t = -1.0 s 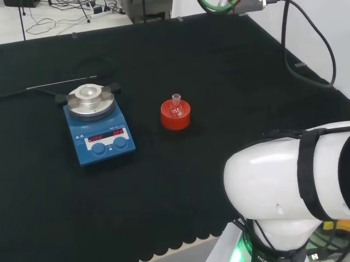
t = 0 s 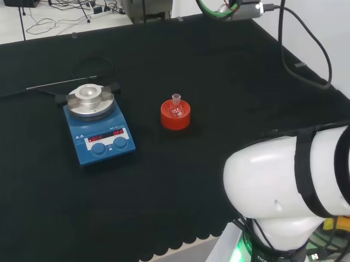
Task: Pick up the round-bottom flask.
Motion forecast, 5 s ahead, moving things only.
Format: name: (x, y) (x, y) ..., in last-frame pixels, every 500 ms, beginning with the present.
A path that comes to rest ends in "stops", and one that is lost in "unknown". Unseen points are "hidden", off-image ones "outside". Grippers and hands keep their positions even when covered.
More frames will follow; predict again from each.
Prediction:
robot's hand: outside outside (197, 24) (196, 51) (194, 58) (190, 83) (184, 89) (181, 94) (181, 95) (180, 95) (177, 98)

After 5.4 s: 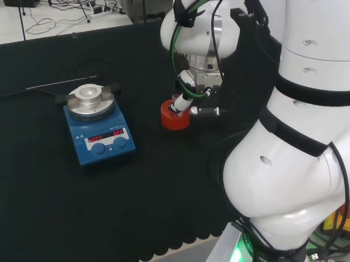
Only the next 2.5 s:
clear round-bottom flask: (176, 107) (176, 107) (176, 107) (177, 106) (177, 101) (174, 90)
robot's hand: (177, 100) (177, 100) (177, 101) (177, 102) (178, 97) (175, 85)

